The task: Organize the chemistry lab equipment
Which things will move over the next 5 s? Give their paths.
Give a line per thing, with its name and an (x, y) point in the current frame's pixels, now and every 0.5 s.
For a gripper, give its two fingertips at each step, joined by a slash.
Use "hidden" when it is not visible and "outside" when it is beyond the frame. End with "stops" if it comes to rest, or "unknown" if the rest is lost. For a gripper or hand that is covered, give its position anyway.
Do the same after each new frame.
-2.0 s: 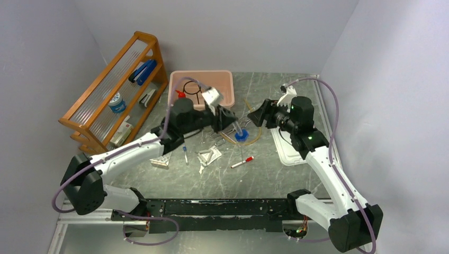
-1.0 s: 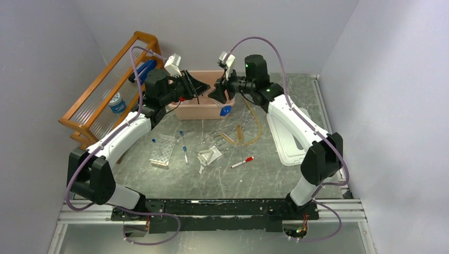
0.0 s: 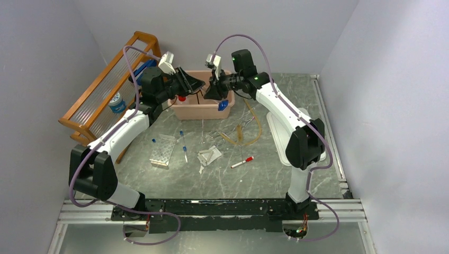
graduated cylinder with blue base: (212, 95) (208, 86) (212, 92) (212, 98) (210, 103) (208, 105) stops
robot's left gripper: (201, 84)/(204, 82) (167, 75)/(180, 69) (154, 86)/(168, 82) (159, 97)/(172, 92) (162, 100)/(175, 96) (162, 99)/(176, 95) (170, 94)/(183, 93) (181, 106)/(191, 107) (184, 108)/(193, 109) (180, 106)/(189, 106) (178, 105)/(188, 106)
robot's right gripper: (204, 96)/(205, 94) (204, 90)/(205, 87) (208, 97)/(209, 94) (209, 105)/(209, 102) (208, 108)/(208, 105) (205, 108)/(207, 98) (208, 89)/(215, 80) (228, 116)/(237, 113) (231, 138)/(235, 136) (228, 138)/(231, 136) (228, 141)/(230, 140)

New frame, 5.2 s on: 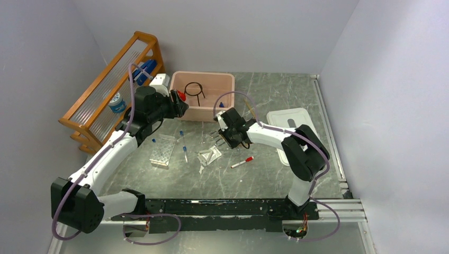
wooden test tube clamp: (229, 138) (226, 139) (204, 105) (198, 87) (201, 98) (205, 103) hidden hidden hidden hidden hidden
robot's left gripper: (178, 105)/(188, 106) (176, 106)/(186, 106) (169, 95)/(180, 94) (163, 92)/(175, 89) (162, 95)/(174, 91) (162, 97)/(174, 93) (162, 98)/(174, 94) (165, 92)/(176, 88) (167, 94)/(178, 92) (165, 99)/(177, 97) (164, 108)/(176, 106)
robot's right gripper: (229, 145)/(232, 142) (231, 142)/(231, 142) (216, 119)/(216, 118) (208, 93)/(208, 92) (212, 103)/(212, 102) (213, 110)/(213, 109) (211, 112)/(212, 109) (210, 105)/(213, 99) (233, 98)/(242, 97) (239, 149)/(248, 149) (243, 151)/(244, 151)

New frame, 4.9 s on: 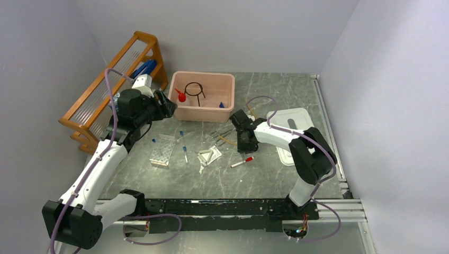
test tube brush: (241, 142) (241, 128) (220, 86) (208, 78) (206, 90) (205, 101) hidden hidden hidden hidden hidden
robot's left gripper: (164, 106)/(176, 105) (163, 110)/(174, 108) (160, 111)/(171, 109) (156, 106)/(168, 102) (155, 101)/(168, 97) (159, 91)/(171, 87) (160, 90)/(172, 86) (159, 86)/(171, 83) (163, 99)/(177, 98) (169, 103)/(186, 105) (173, 106)/(189, 107)
robot's right gripper: (241, 152)/(245, 152) (244, 140)/(244, 140) (230, 95)/(230, 95) (211, 87)/(211, 87) (214, 100)/(214, 100) (215, 107)/(215, 107) (215, 107)/(216, 105) (209, 94)/(212, 89) (228, 109)/(235, 107) (243, 137)/(251, 138) (255, 135)/(260, 136)

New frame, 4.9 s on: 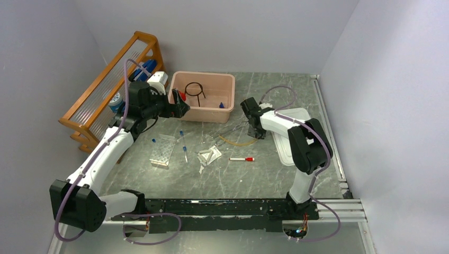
metal crucible tongs: (229, 131) (229, 131) (231, 131) (233, 131) (236, 127) (241, 122) (236, 119) (231, 116) (221, 109) (215, 102) (211, 96)
robot's left gripper: (173, 106)/(189, 107) (173, 101)/(190, 103) (174, 100)/(190, 101) (177, 98)/(193, 99) (189, 100)/(202, 101) (211, 104)/(221, 106) (228, 100)/(235, 101) (233, 97)/(235, 97) (222, 90)/(222, 90) (210, 80)/(210, 80) (200, 80)/(204, 77)
robot's right gripper: (255, 136)/(260, 137) (251, 121)/(257, 123) (250, 117)/(255, 120) (251, 116)/(251, 116) (255, 100)/(255, 100) (261, 90)/(262, 90) (246, 75)/(246, 75) (225, 79)/(225, 79) (223, 76)/(230, 76) (205, 96)/(213, 92) (206, 96)/(208, 95)

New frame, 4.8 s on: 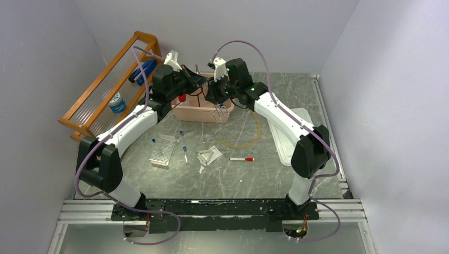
metal crucible tongs: (213, 98) (209, 94) (206, 96) (205, 100) (205, 103) (205, 104) (207, 106) stops
robot's left gripper: (207, 79)/(207, 79) (175, 82)/(187, 75) (159, 89)/(174, 83) (157, 97)/(170, 90) (164, 102)/(174, 97) (166, 102)/(174, 98) (167, 100)/(174, 97) (163, 90)/(173, 88) (161, 91)/(174, 89) (157, 104)/(174, 103) (185, 137)/(195, 137)
robot's right gripper: (206, 98)/(209, 96) (205, 93)/(206, 92) (204, 97)/(205, 95) (206, 103)/(206, 101) (206, 107)/(206, 105) (206, 108)/(206, 104) (206, 109)/(206, 103) (209, 93)/(214, 85) (237, 130)/(246, 127) (237, 144)/(244, 139) (224, 141)/(231, 140)

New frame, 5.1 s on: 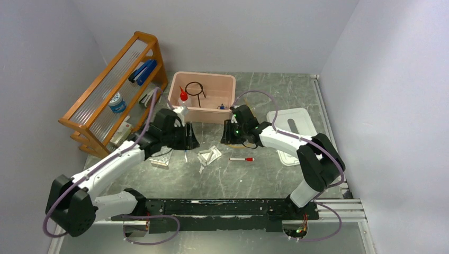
robot's left gripper: (190, 144)/(199, 145) (207, 151)/(213, 153) (210, 154)/(213, 155) (209, 147)/(210, 147) (221, 90)/(221, 90) (222, 95)/(223, 95) (224, 100)/(229, 102) (211, 84)/(221, 86) (186, 141)/(202, 139) (196, 159)/(208, 158) (198, 163)/(206, 161)
robot's right gripper: (221, 142)/(227, 141) (221, 142)/(225, 143) (231, 138)/(234, 140) (233, 136)/(237, 137) (241, 128)/(245, 129) (244, 127)/(248, 128) (242, 129)/(246, 130) (222, 128)/(229, 129) (213, 140)/(220, 140) stops

